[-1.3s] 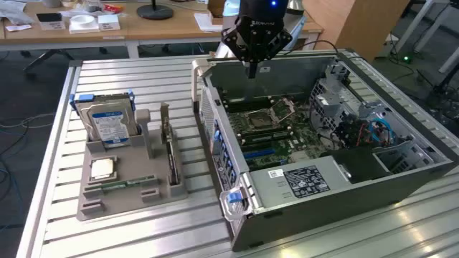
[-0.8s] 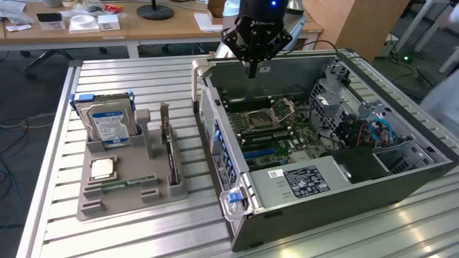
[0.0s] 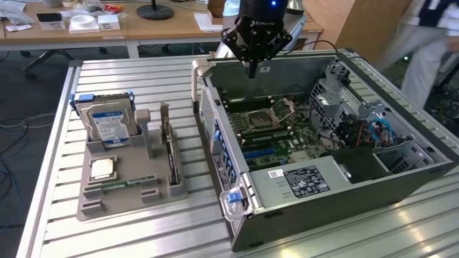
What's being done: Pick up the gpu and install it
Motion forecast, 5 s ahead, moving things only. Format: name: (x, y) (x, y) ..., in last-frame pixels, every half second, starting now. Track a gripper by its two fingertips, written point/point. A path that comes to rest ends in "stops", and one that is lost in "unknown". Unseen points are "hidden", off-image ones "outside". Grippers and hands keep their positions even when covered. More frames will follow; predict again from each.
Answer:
gripper: (249, 76)/(249, 76) (243, 76)/(243, 76) (233, 77)/(233, 77) (222, 79)/(222, 79) (211, 80)/(210, 80) (199, 81)/(199, 81) (188, 82)/(187, 82) (177, 83)/(177, 83) (170, 84)/(170, 84) stops

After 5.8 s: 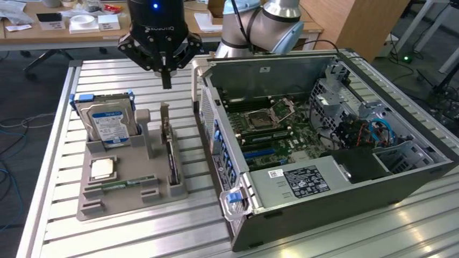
gripper: (167, 87)/(167, 87) (168, 90)/(167, 90) (168, 95)/(168, 95) (169, 99)/(169, 99) (169, 103)/(169, 103) (170, 104)/(169, 104) (167, 105)/(167, 105) (165, 106)/(164, 106) stops

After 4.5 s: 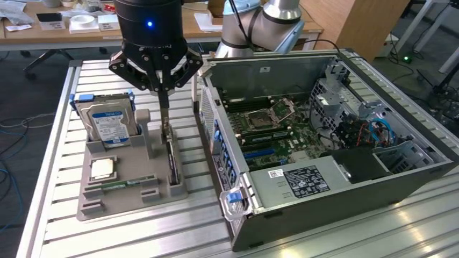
gripper: (165, 106)/(164, 106) (167, 106)/(162, 106) (172, 105)/(156, 106) (172, 105)/(156, 106) (173, 108)/(157, 109) (173, 112)/(157, 113) (173, 115)/(158, 117) (174, 119)/(159, 120) (174, 122)/(159, 124) (174, 126)/(160, 127) (174, 129)/(160, 130)

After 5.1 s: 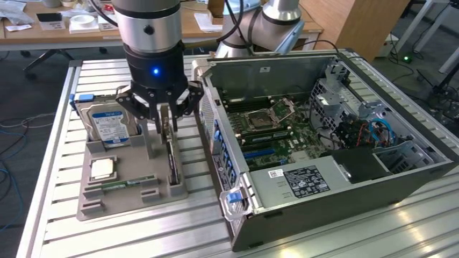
gripper: (174, 130)/(160, 131) (175, 130)/(160, 132) (175, 131)/(160, 133) (175, 134)/(161, 136) (175, 137)/(162, 139) (176, 139)/(163, 141) (177, 142)/(163, 143) (177, 144)/(164, 146) (178, 147)/(165, 148) stops

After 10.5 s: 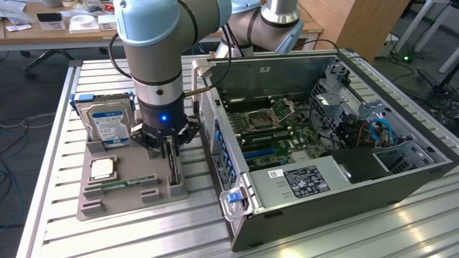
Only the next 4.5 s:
graphics card: (170, 149) (170, 149) (170, 149) (170, 149) (170, 149) (170, 148) (170, 145) (169, 142) (169, 139) (168, 136)
gripper: (176, 153)/(164, 155) (174, 154)/(167, 155) (174, 154)/(167, 155) (174, 154)/(167, 155) (174, 154)/(167, 155) (174, 152)/(166, 153) (173, 148)/(166, 150) (173, 145)/(165, 146) (173, 142)/(165, 143) (172, 139)/(164, 140)

